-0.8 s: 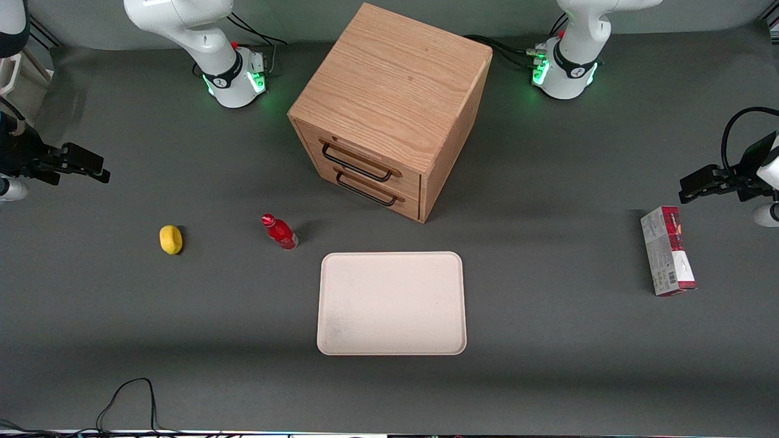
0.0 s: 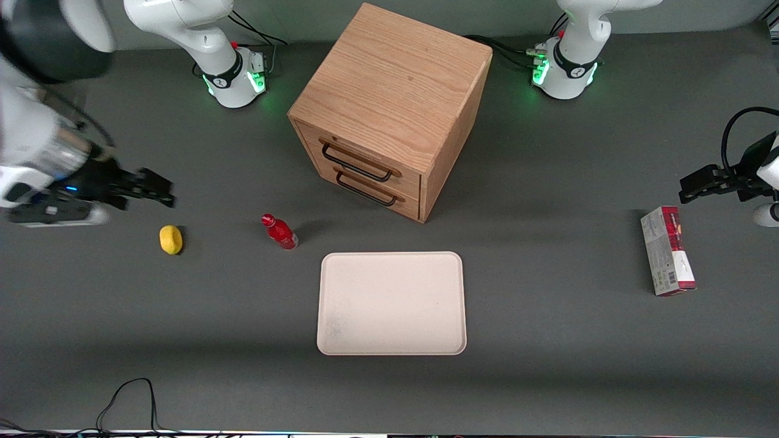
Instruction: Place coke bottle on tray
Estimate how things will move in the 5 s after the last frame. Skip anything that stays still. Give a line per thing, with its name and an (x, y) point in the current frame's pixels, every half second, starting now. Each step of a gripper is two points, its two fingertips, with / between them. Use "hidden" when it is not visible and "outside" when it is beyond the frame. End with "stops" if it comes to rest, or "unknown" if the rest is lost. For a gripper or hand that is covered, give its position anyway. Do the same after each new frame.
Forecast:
red coke bottle: (280, 231) (280, 231) (280, 231) (280, 231) (277, 234) (256, 242) (232, 254) (278, 293) (317, 321) (331, 326) (333, 326)
gripper: (129, 206)/(173, 204) (221, 217)/(258, 216) (240, 222)/(274, 220) (257, 228)/(290, 225) (266, 231)/(278, 229) (241, 240)/(255, 240) (205, 252)/(220, 252) (240, 290)/(255, 291) (305, 322)/(319, 323) (316, 323)/(330, 324) (303, 323)/(341, 326)

